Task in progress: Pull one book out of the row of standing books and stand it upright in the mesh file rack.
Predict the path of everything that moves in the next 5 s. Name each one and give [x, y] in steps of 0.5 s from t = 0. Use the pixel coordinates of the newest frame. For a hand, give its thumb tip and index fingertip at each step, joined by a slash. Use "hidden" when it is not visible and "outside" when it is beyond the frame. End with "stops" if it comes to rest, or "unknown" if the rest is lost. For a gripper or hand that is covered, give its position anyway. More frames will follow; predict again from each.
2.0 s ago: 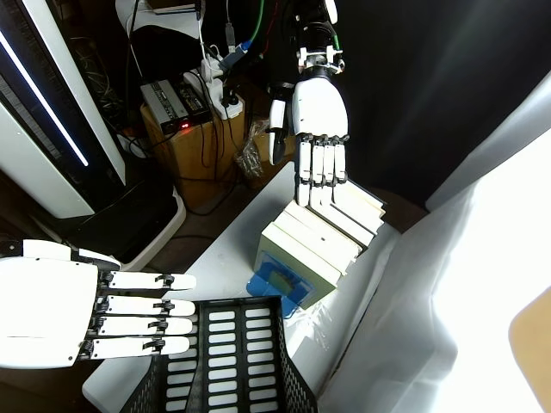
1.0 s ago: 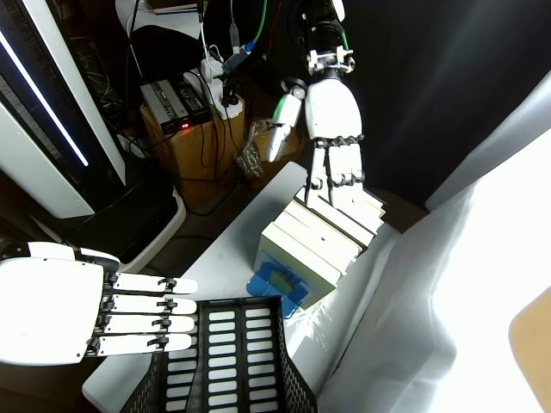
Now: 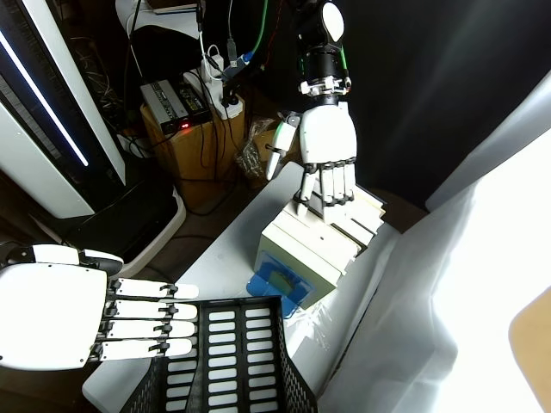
cream book with checkered cover: [320, 231] [314, 229] [300, 225] [289, 221] [279, 216] stops
left robot hand: [121, 264]/[198, 292] [121, 265]/[197, 294] [119, 270]/[195, 297] [116, 272]/[192, 298] [115, 274]/[191, 299] [116, 273]/[191, 295] [127, 262]/[197, 269] [160, 228]/[219, 222] [194, 194]/[242, 175] [207, 191]/[253, 168] [209, 191]/[259, 155]
right robot hand: [269, 178]/[300, 215] [253, 173]/[292, 213] [238, 158]/[273, 204] [224, 146]/[255, 192] [212, 134]/[240, 180] [214, 126]/[242, 174] [249, 115]/[287, 160] [289, 105]/[338, 141] [330, 96]/[390, 122] [335, 89]/[396, 114] [336, 83]/[398, 108]

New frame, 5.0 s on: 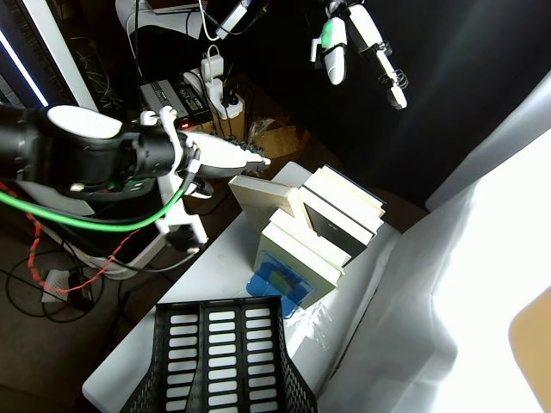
cream book with checkered cover: [275, 214] [275, 214] [275, 214] [275, 218] [275, 222] [275, 225] [275, 224] [287, 222] stops
left robot hand: [209, 191]/[259, 155] [219, 188]/[266, 151] [223, 193]/[268, 156] [221, 201]/[264, 171] [223, 207]/[263, 180] [226, 211]/[264, 188] [220, 205]/[259, 185] [215, 198]/[260, 174] [228, 201]/[273, 173] [233, 195]/[284, 165] [239, 209]/[286, 178]
right robot hand: [336, 83]/[398, 108] [343, 75]/[405, 95] [344, 74]/[406, 93] [342, 74]/[405, 94] [341, 76]/[406, 98] [341, 79]/[407, 103] [342, 83]/[410, 108] [335, 92]/[404, 114] [337, 93]/[403, 118] [341, 91]/[406, 116] [350, 84]/[411, 110]

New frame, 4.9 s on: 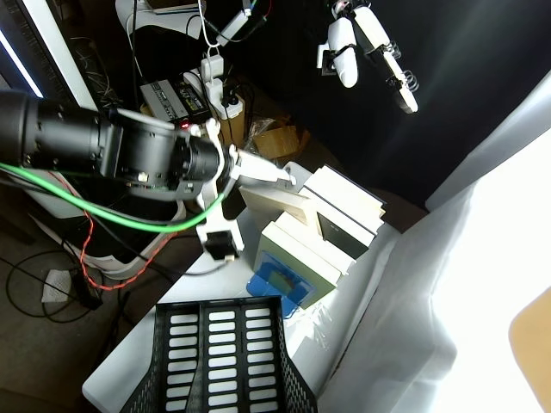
cream book with checkered cover: [285, 220] [289, 224] [286, 224] [283, 225] [281, 226] [281, 227] [280, 223] [278, 212] [285, 209] [291, 205] [299, 212]
left robot hand: [238, 207]/[287, 176] [243, 214]/[283, 186] [243, 214]/[278, 191] [243, 214]/[273, 196] [243, 214]/[269, 200] [243, 215]/[268, 201] [242, 209]/[267, 196] [242, 196]/[268, 181] [247, 190]/[275, 174] [251, 184]/[281, 167] [258, 191]/[288, 175]
right robot hand: [350, 86]/[410, 112] [350, 77]/[414, 104] [347, 78]/[414, 101] [344, 78]/[414, 99] [343, 78]/[414, 97] [343, 77]/[414, 97] [344, 76]/[414, 97] [346, 75]/[414, 98] [348, 74]/[414, 97] [351, 73]/[413, 96] [354, 72]/[418, 95]

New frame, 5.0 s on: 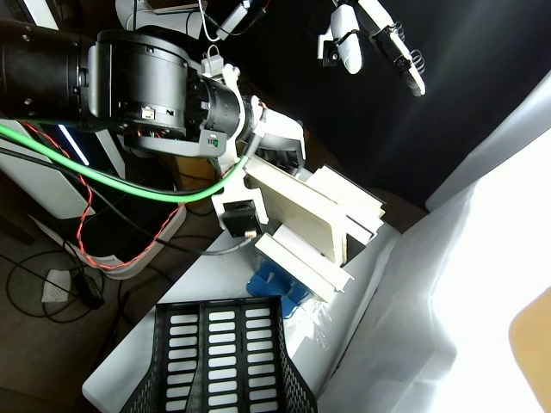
cream book with checkered cover: [299, 212] [314, 207] [300, 247] [258, 291] [216, 335] [174, 379] [200, 372] [220, 371] [225, 367] [220, 382] [219, 387]
left robot hand: [258, 191]/[288, 175] [268, 182]/[306, 168] [265, 202]/[305, 185] [226, 245]/[273, 234] [186, 287]/[242, 283] [146, 330]/[210, 332] [176, 327]/[227, 331] [206, 324]/[247, 323] [217, 320]/[258, 317] [209, 335]/[246, 336] [200, 340]/[269, 345]
right robot hand: [354, 72]/[418, 95] [353, 72]/[418, 96] [353, 74]/[418, 97] [352, 77]/[416, 100] [350, 80]/[415, 102] [349, 83]/[414, 105] [346, 87]/[411, 107] [343, 89]/[407, 110] [341, 88]/[405, 111] stops

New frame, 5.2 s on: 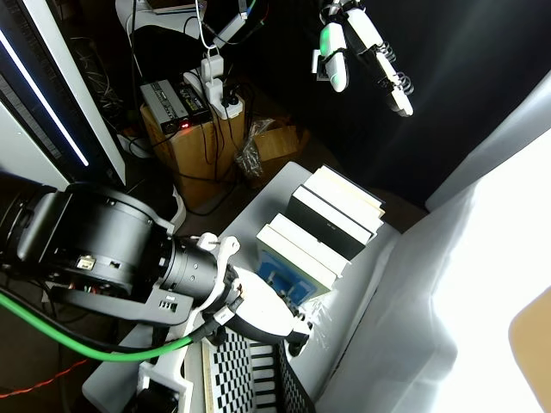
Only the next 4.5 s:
cream book with checkered cover: [220, 384] [219, 378] [219, 378] [219, 378] [219, 378] [221, 377] [240, 373] [272, 373] stops
left robot hand: [198, 336]/[290, 343] [185, 316]/[298, 303] [160, 304]/[251, 280] [126, 305]/[195, 268] [119, 324]/[168, 298] [127, 348]/[170, 327] [156, 346]/[215, 329] [176, 334]/[235, 319] [173, 273]/[243, 273] [171, 212]/[251, 227]
right robot hand: [339, 90]/[405, 115] [337, 91]/[402, 117] [337, 89]/[401, 116] [335, 89]/[399, 116] [336, 89]/[399, 115] [336, 91]/[399, 115] [336, 91]/[399, 116] [332, 93]/[395, 118] [316, 104]/[375, 131] [299, 114]/[356, 145]

